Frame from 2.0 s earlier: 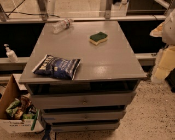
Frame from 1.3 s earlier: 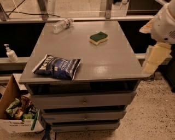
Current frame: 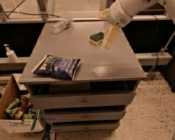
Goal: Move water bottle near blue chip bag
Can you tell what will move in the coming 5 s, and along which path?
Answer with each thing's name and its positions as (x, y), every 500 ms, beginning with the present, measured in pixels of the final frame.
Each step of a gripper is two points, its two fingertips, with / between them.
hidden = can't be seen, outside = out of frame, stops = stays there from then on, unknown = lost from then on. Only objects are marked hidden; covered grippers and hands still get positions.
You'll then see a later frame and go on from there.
clear plastic water bottle: (62, 26) (62, 28) (61, 30) (61, 32) stops
robot gripper with yellow fingers: (105, 49)/(98, 16) (99, 47)/(93, 14) (92, 46)/(88, 12) (83, 45)/(81, 11) (68, 45)/(69, 13) (62, 42)/(66, 15) (59, 40)/(64, 16) (57, 39)/(63, 17) (54, 40)/(60, 19) (52, 42)/(57, 20) (51, 43)/(56, 22)

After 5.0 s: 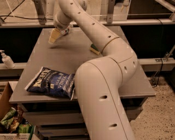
clear plastic water bottle: (61, 32) (61, 32) (61, 32) (62, 32) (63, 31) (63, 30) (62, 29) (62, 30) (63, 33) (65, 37) (67, 40)
robot gripper with yellow fingers: (51, 43)/(56, 22) (51, 44)/(56, 24) (52, 43)/(56, 26) (53, 41)/(56, 29) (54, 40)/(56, 29) (54, 39)/(56, 28) (53, 36)/(55, 26) (54, 36)/(55, 26) (54, 39)/(56, 28) (55, 43)/(57, 32) (56, 48)/(58, 36)

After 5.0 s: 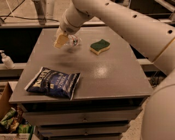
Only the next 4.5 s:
clear plastic water bottle: (67, 40) (64, 46) (62, 52) (60, 56) (60, 57) (60, 57) (62, 58) (62, 59) (60, 59) (60, 59)
robot gripper with yellow fingers: (56, 48)/(58, 36) (54, 54)/(56, 41) (51, 60)/(53, 47) (49, 65)/(51, 50) (47, 65)/(50, 51) (46, 67)/(49, 50) (47, 72)/(50, 45) (47, 75)/(51, 42) (48, 74)/(52, 41) (57, 66)/(64, 34)

